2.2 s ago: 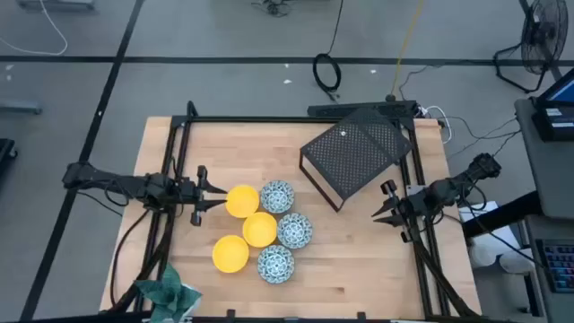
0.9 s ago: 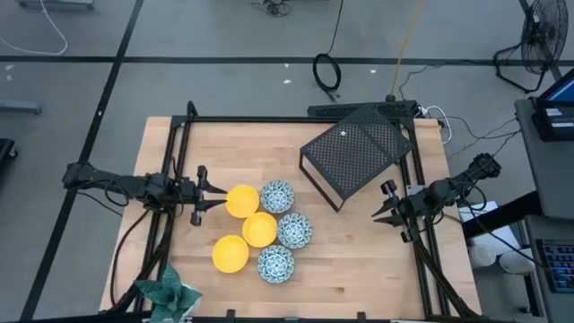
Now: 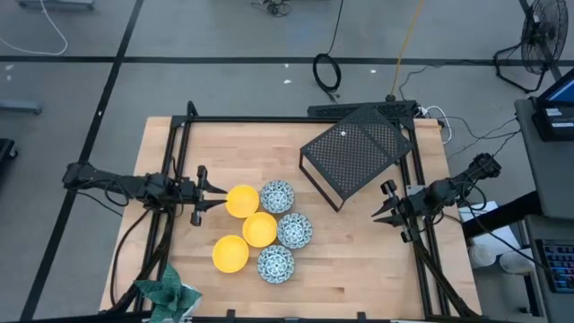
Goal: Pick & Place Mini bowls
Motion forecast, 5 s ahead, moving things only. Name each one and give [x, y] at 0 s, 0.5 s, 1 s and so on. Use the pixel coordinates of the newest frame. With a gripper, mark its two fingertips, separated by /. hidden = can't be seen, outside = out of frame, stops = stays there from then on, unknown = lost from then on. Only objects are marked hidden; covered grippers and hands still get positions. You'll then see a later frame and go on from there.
robot's left gripper: [228, 194]/[227, 202] [228, 194]/[227, 202] [228, 194]/[227, 202] [228, 194]/[227, 202] [228, 194]/[227, 202] [228, 194]/[227, 202] [228, 193]/[227, 201] [229, 184]/[229, 189] [218, 189]/[225, 199] [218, 194]/[225, 204] [225, 187]/[231, 196]

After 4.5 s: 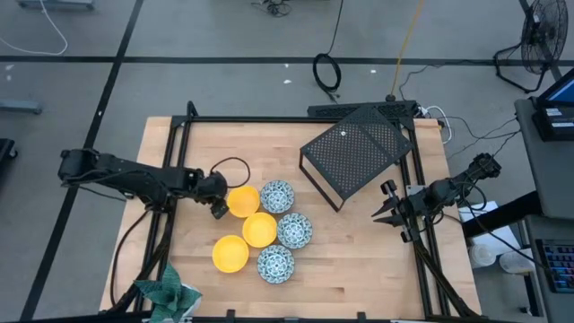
yellow mini bowl: [243, 201] [243, 198] [242, 198] [241, 199] [240, 199] [238, 200] [236, 200] [233, 199] [241, 174] [252, 137] [271, 129]
robot's left gripper: [218, 194]/[225, 204] [225, 187]/[231, 196] [233, 181]/[240, 187] [225, 180]/[231, 186] [220, 180]/[230, 188] [218, 186]/[231, 191] [212, 195]/[225, 200] [216, 197]/[221, 198] [235, 172]/[235, 172] [235, 119]/[235, 119] [261, 115]/[261, 115]

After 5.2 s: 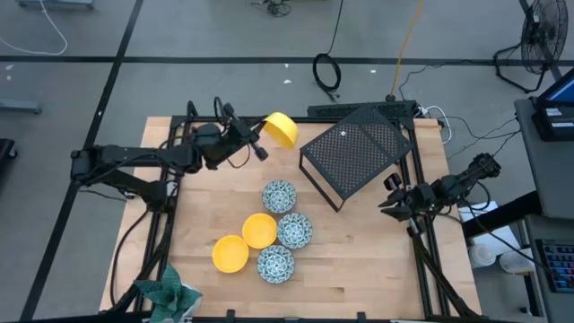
yellow mini bowl: [281, 130] [302, 120] [322, 129] [323, 132] [327, 130] [328, 137] [332, 123] [339, 95] [360, 108] [376, 124] [378, 127]
robot's left gripper: [270, 115]/[270, 115] [292, 107]/[292, 107] [309, 112]/[310, 113] [310, 121]/[311, 122] [308, 123]/[309, 125] [310, 130]/[318, 147] [291, 139]/[292, 168] [278, 128]/[284, 153] stops
robot's right gripper: [377, 213]/[376, 210] [376, 166]/[378, 160] [337, 154]/[350, 139] [329, 139]/[343, 128] [341, 130]/[342, 129] [342, 130]/[342, 130] [359, 113]/[359, 113] [356, 74]/[356, 74] [375, 93]/[375, 93] [387, 117]/[387, 117] [388, 119]/[388, 119]

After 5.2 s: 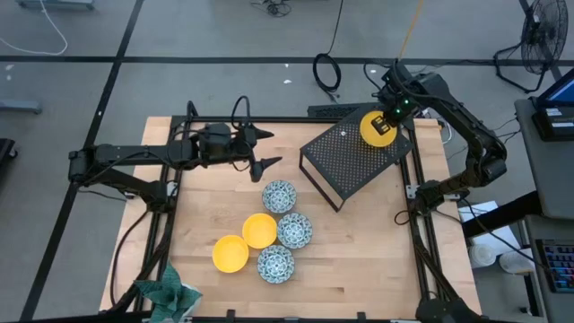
robot's left gripper: [275, 135]/[282, 157] [274, 137]/[281, 160] [276, 145]/[280, 168] [250, 184]/[257, 204] [227, 199]/[241, 215] [238, 213]/[251, 229] [239, 211]/[251, 227] [234, 209]/[248, 223] [236, 209]/[249, 224] [232, 204]/[245, 219] [233, 206]/[244, 219]
robot's right gripper: [387, 122]/[387, 122] [383, 117]/[389, 113] [365, 115]/[370, 107] [356, 173]/[351, 161] [352, 192]/[348, 177] [354, 196]/[350, 182] [352, 198]/[348, 183] [351, 199]/[346, 185] [363, 206]/[356, 193] [373, 211]/[364, 198] [373, 211]/[364, 199]

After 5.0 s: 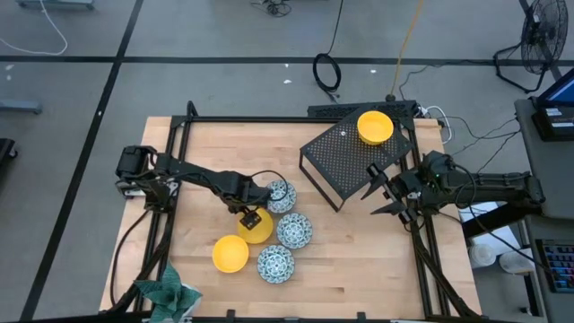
yellow mini bowl: [255, 226] [253, 224] [252, 223] [251, 223] [248, 220] [268, 169] [290, 127] [296, 122] [297, 125] [298, 128] [300, 130]
robot's left gripper: [233, 206]/[244, 219] [237, 211]/[241, 216] [238, 212]/[240, 215] [243, 213]/[245, 216] [239, 207]/[239, 208] [257, 147]/[257, 147] [280, 111]/[280, 111] [283, 110]/[283, 110] [286, 114]/[286, 114] [287, 122]/[292, 129] [285, 130]/[291, 150]
robot's right gripper: [373, 211]/[364, 199] [373, 211]/[364, 199] [373, 211]/[364, 199] [374, 211]/[365, 198] [373, 211]/[364, 198] [371, 211]/[362, 198] [332, 157]/[336, 144] [305, 143]/[314, 130] [310, 125]/[320, 116] [318, 116]/[318, 116] [315, 122]/[315, 122]

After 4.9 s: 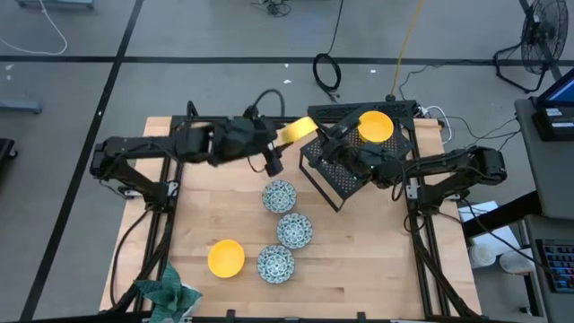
yellow mini bowl: [299, 130] [311, 125] [344, 105] [373, 107] [378, 100] [375, 109] [360, 89] [340, 36] [355, 16] [375, 44] [381, 83]
robot's left gripper: [287, 127]/[294, 143] [266, 133]/[271, 158] [252, 129]/[259, 152] stops
robot's right gripper: [314, 121]/[314, 121] [323, 102]/[323, 102] [357, 97]/[357, 97] [389, 99]/[389, 99] [393, 96]/[393, 96] [389, 109]/[389, 109] [375, 77]/[375, 77] [352, 29]/[352, 29] outside [399, 33]/[399, 33] [394, 87]/[394, 87]

